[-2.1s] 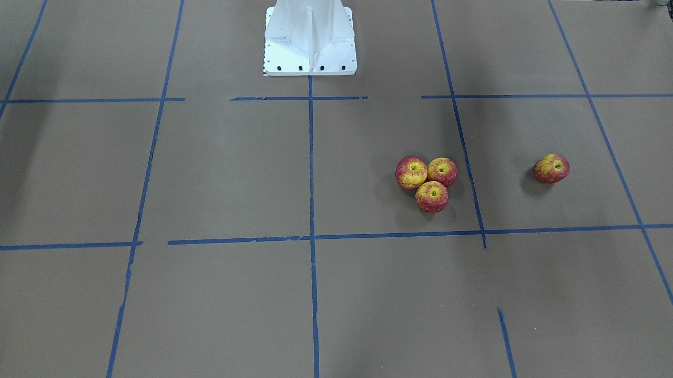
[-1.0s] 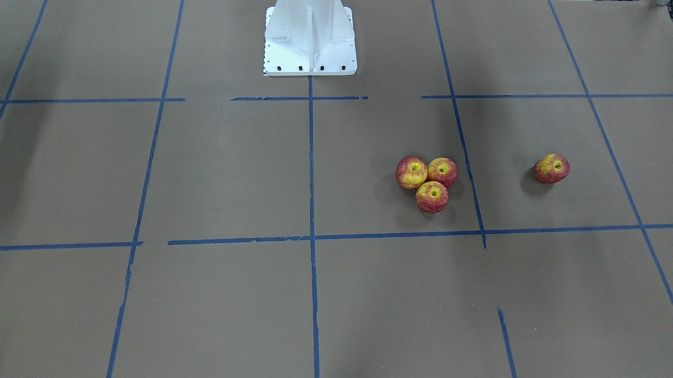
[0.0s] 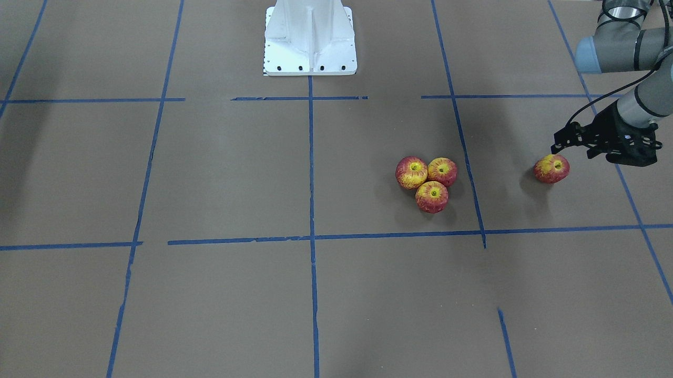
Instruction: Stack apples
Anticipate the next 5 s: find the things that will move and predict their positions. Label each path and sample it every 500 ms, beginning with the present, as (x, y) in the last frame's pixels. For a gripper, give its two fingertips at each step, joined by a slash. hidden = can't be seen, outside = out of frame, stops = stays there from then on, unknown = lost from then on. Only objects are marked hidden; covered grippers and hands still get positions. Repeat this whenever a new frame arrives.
red-yellow apple: (551, 169) (551, 169) (551, 169) (540, 168) (519, 167) (499, 166) (479, 165) (460, 165) (442, 166) stops
robot's left gripper: (587, 154)/(553, 150) (578, 162)/(544, 159) (573, 168)/(539, 165) (566, 166)/(533, 164) (557, 166)/(531, 163) (529, 164)/(503, 160) (465, 163)/(440, 160) (445, 165)/(419, 162) (443, 166)/(417, 163) (446, 170)/(420, 168) (452, 170)/(418, 167)

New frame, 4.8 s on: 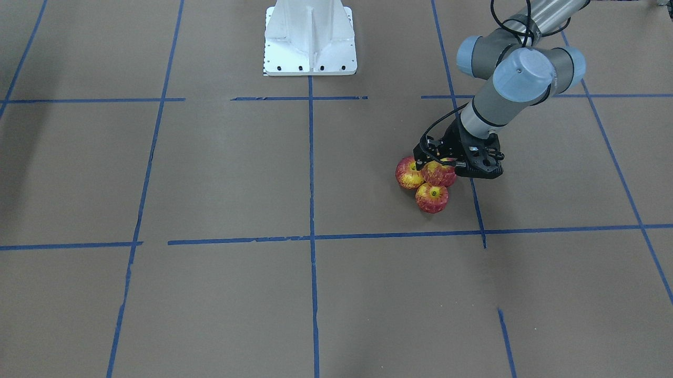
robot's left gripper: (448, 171)/(420, 169) (453, 167)/(419, 165) (485, 151)/(448, 149) (601, 141)/(558, 137) outside/(650, 118) outside outside outside outside outside outside

